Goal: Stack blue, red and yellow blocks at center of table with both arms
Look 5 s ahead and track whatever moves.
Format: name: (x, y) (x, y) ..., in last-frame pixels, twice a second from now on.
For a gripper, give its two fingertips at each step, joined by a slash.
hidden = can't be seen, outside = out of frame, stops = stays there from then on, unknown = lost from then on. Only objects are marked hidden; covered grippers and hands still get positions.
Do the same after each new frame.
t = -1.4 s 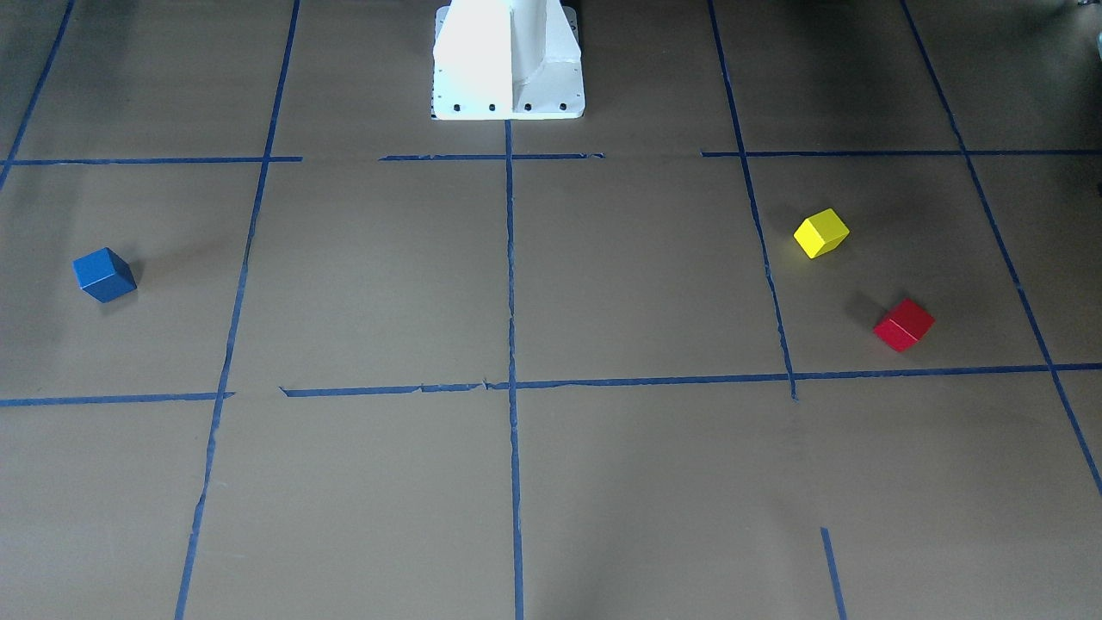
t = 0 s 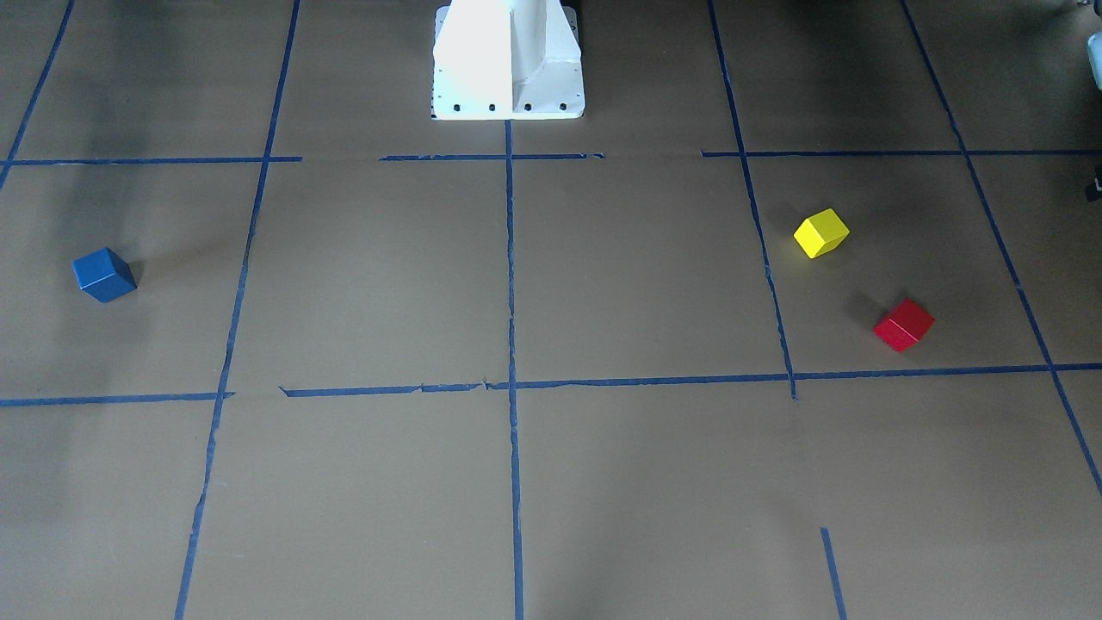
blue block: (105, 276) (105, 276) (105, 276) (105, 276) (180, 285) (260, 295) (340, 298) (419, 294) (498, 290) (513, 289) (513, 289)
robot's right gripper: outside (44, 258)/outside (93, 261)/(25, 288) (96, 264)/(33, 288) (115, 285)/(76, 299) (212, 301)/(173, 313) (398, 308)/(360, 312) (506, 312)/(470, 312) (521, 302)/(485, 301) (537, 296)/(476, 296) (505, 330)/(437, 333)

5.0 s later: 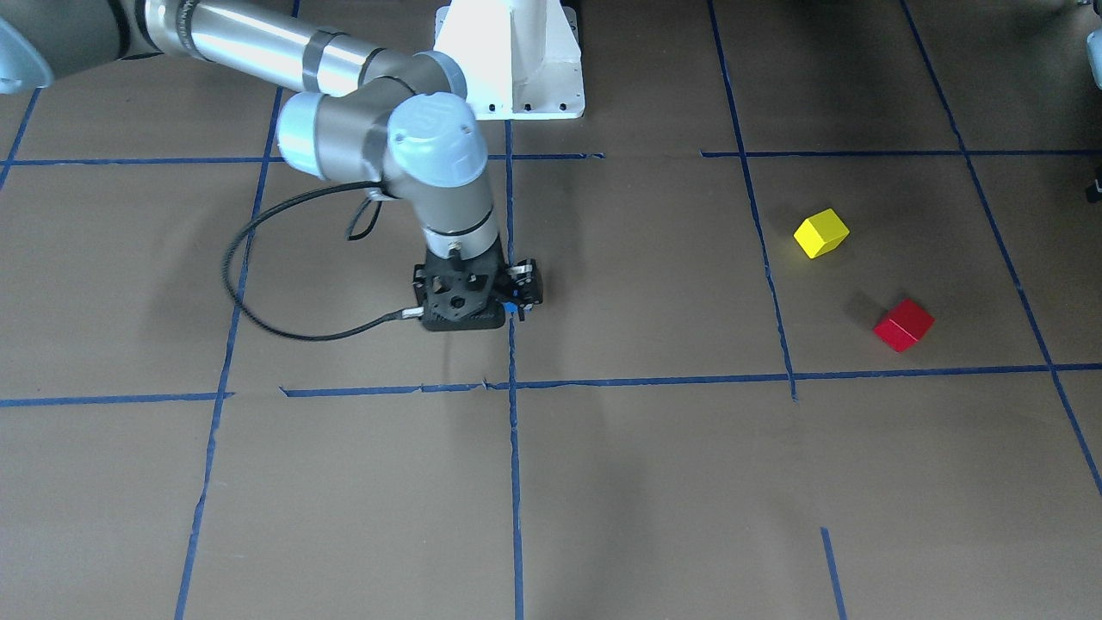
red block: (904, 325) (904, 325) (904, 325) (904, 325) (904, 325) (904, 325) (902, 325) (897, 323) (893, 321) (837, 319) (723, 317)
robot's left gripper: outside/(1089, 198) outside/(1097, 218) outside outside/(1052, 256) (995, 307)/(935, 274) (955, 323)/(901, 288) (937, 333)/(886, 298) (916, 337)/(870, 304) (900, 334)/(871, 313) (865, 331)/(832, 319) (741, 328)/(707, 327)
robot's right gripper: (515, 323)/(448, 326) (322, 373)/(237, 388) outside outside outside stops

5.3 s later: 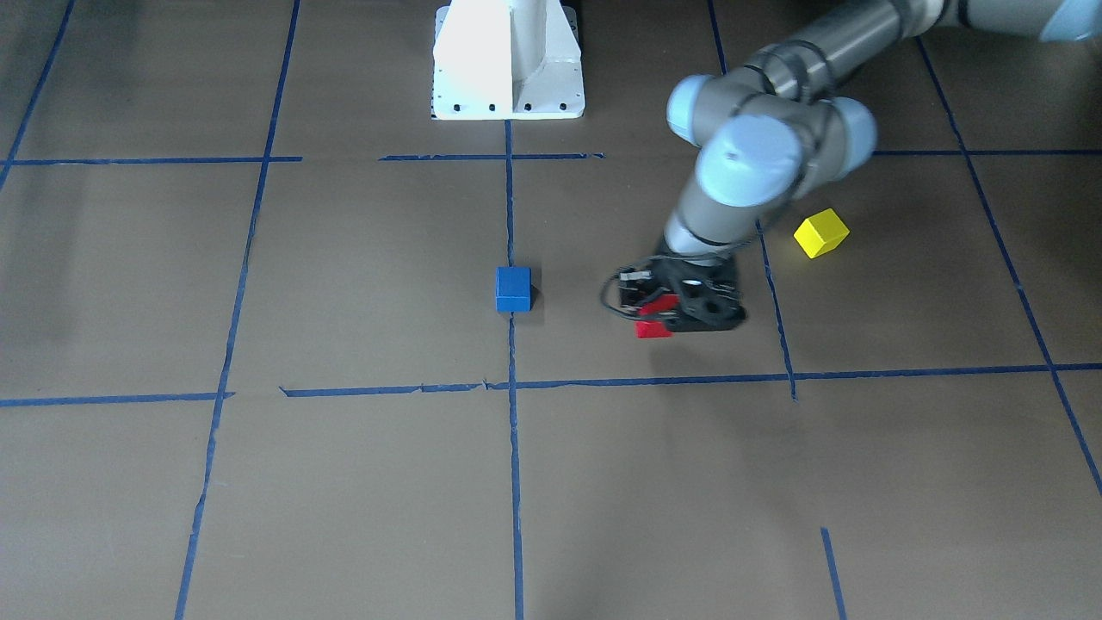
red block: (656, 315) (596, 297) (536, 279) (513, 272) stops
robot's left gripper: (657, 313)/(621, 314) (549, 270)/(512, 271) (526, 276)/(490, 276) (533, 279)/(497, 279) (533, 278)/(497, 277) (530, 277)/(494, 276) (531, 278)/(489, 276) (547, 286)/(492, 282) (686, 284)/(619, 272) (862, 238)/(800, 239) (879, 217)/(827, 232)

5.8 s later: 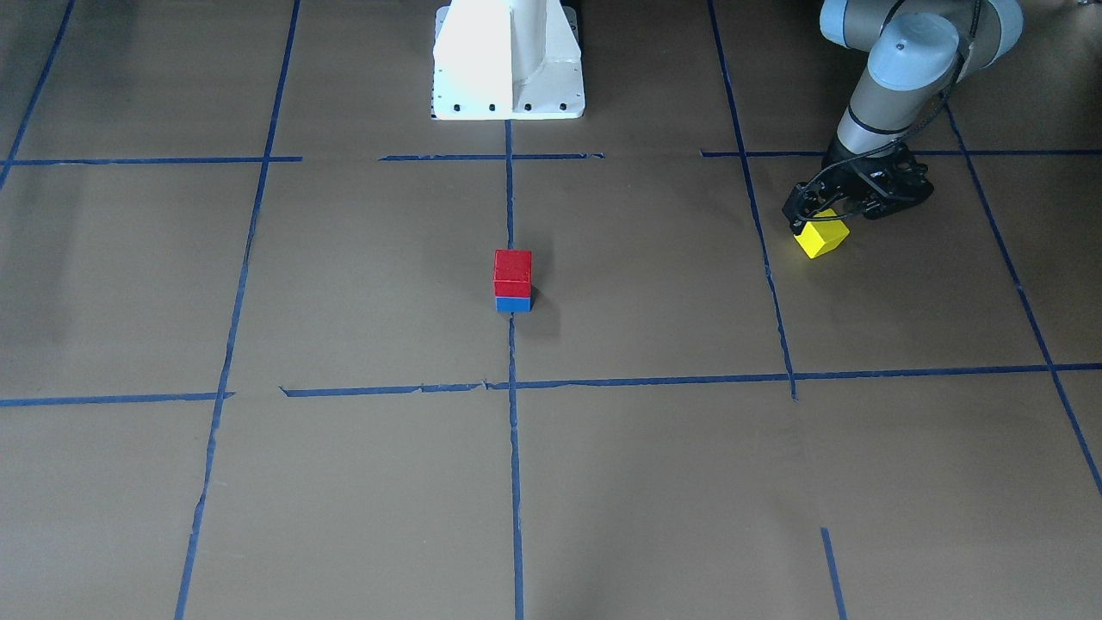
yellow block: (821, 232) (821, 232) (805, 228) (780, 220) (715, 226) (623, 242) (530, 258) (514, 256) stops
robot's left gripper: (843, 216)/(794, 234) (845, 228)/(798, 244) (833, 236)/(804, 246) (792, 222)/(762, 230) (679, 222)/(644, 221) (584, 248)/(545, 246) (536, 269)/(495, 269) (533, 266)/(494, 267) (529, 259)/(491, 259) stops

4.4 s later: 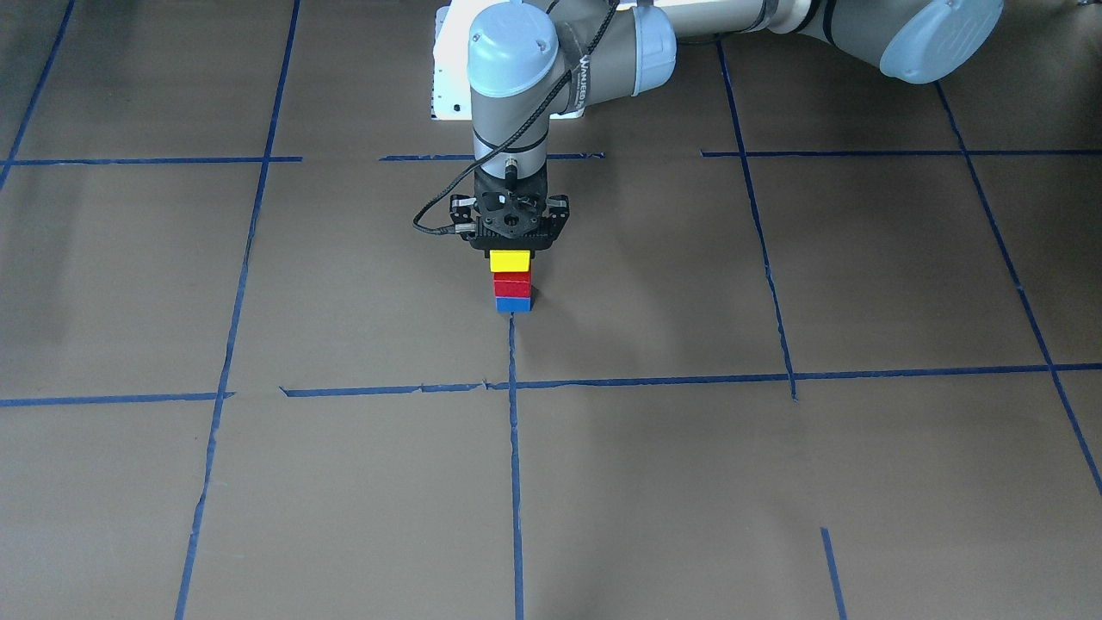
robot's left gripper: (527, 257)/(488, 257) (527, 257)/(488, 257) (530, 260)/(491, 261) (531, 261)/(490, 261) (540, 257)/(478, 257) (595, 245)/(523, 242) (806, 243)/(733, 232) (1050, 208)/(976, 200) outside/(1076, 170) outside outside

